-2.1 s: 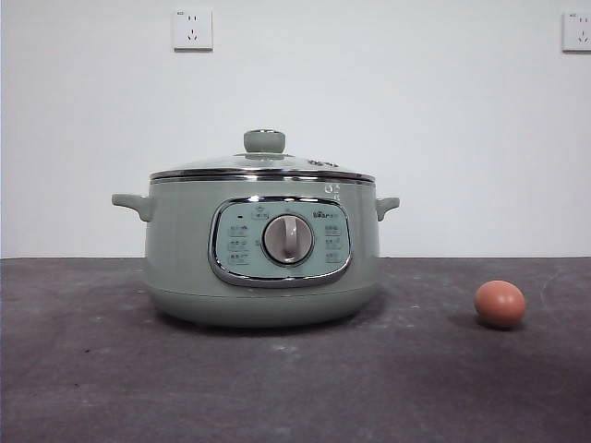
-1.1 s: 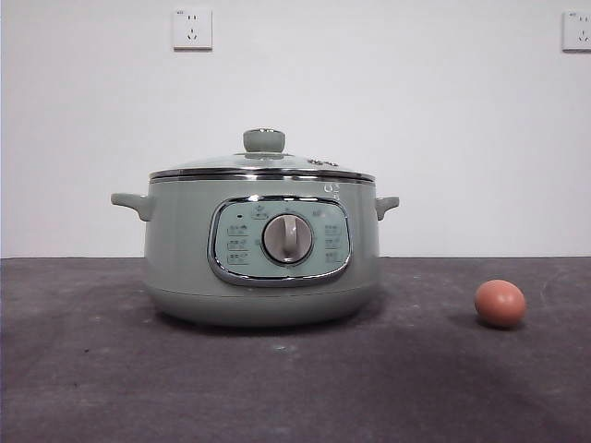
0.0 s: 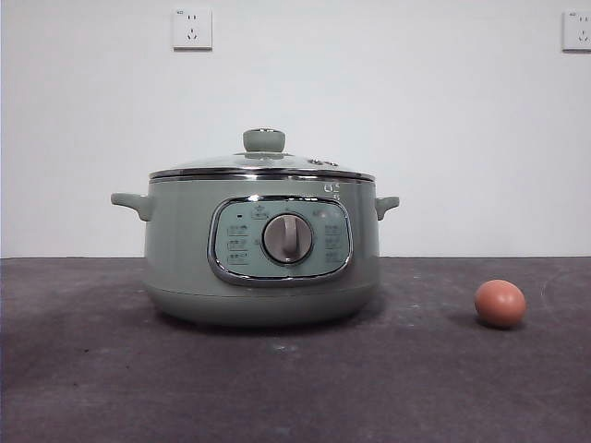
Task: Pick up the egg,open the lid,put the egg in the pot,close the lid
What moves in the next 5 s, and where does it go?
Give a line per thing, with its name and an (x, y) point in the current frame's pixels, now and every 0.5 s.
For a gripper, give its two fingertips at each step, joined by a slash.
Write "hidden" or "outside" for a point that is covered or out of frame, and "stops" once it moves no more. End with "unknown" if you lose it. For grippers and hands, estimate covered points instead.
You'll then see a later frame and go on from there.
brown egg: (500, 304) (500, 304) (500, 304) (500, 304) (514, 304) (519, 238) (567, 62) (588, 22) (586, 21) (586, 21) (532, 31)
glass pot lid with green knob: (263, 162) (263, 162) (263, 162) (263, 162) (263, 162) (263, 162) (263, 162) (263, 162) (263, 162) (261, 159) (219, 104)
left gripper: outside outside outside outside outside outside outside (231, 111)/(291, 89) (240, 147)/(286, 137) (245, 143)/(280, 137) outside
right gripper: outside outside (481, 208)/(573, 224) (464, 303)/(558, 311) (488, 317)/(537, 322) (490, 248)/(541, 251) (535, 72)/(582, 81) (562, 27)/(589, 36) (559, 26)/(589, 35) (559, 26)/(589, 35) (503, 36)/(538, 49)

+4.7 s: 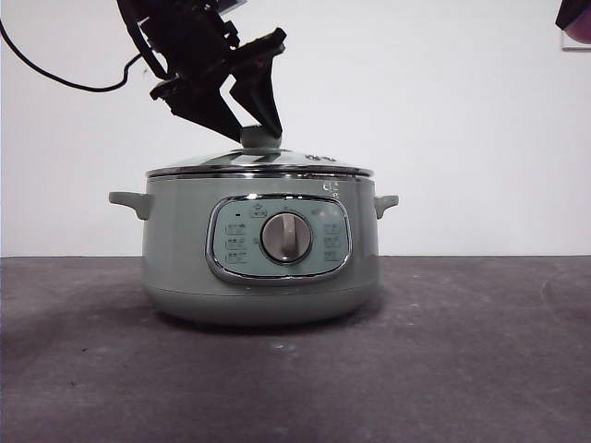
brown egg: (586, 21) (497, 38) (393, 75) (268, 165) hidden hidden hidden hidden hidden hidden hidden
glass pot lid with green knob: (260, 158) (192, 70) (139, 0) hidden hidden hidden (231, 93) (249, 130) (262, 157) stops
left gripper: (245, 142)/(279, 136) outside outside outside outside outside (215, 60)/(254, 58) (234, 102)/(271, 98) (247, 138)/(282, 133) (248, 144)/(283, 139) (240, 151)/(289, 142)
right gripper: (559, 26)/(589, 35) (468, 42)/(505, 57) (365, 79)/(405, 96) (248, 190)/(288, 195) (248, 261)/(299, 265) (285, 83)/(345, 85) outside outside outside outside outside

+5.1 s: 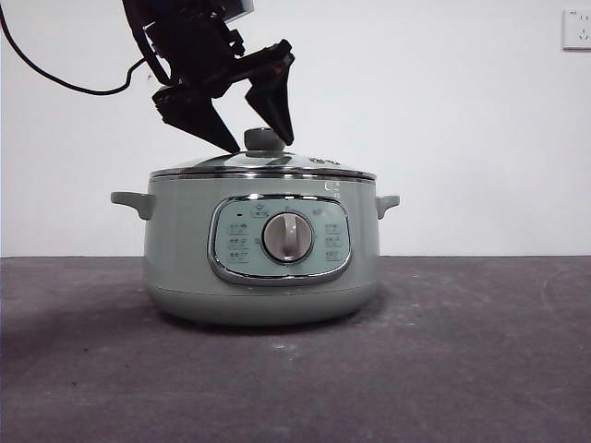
left gripper: (237, 152)/(291, 143) (222, 112)/(280, 98) outside outside outside outside outside outside outside outside outside

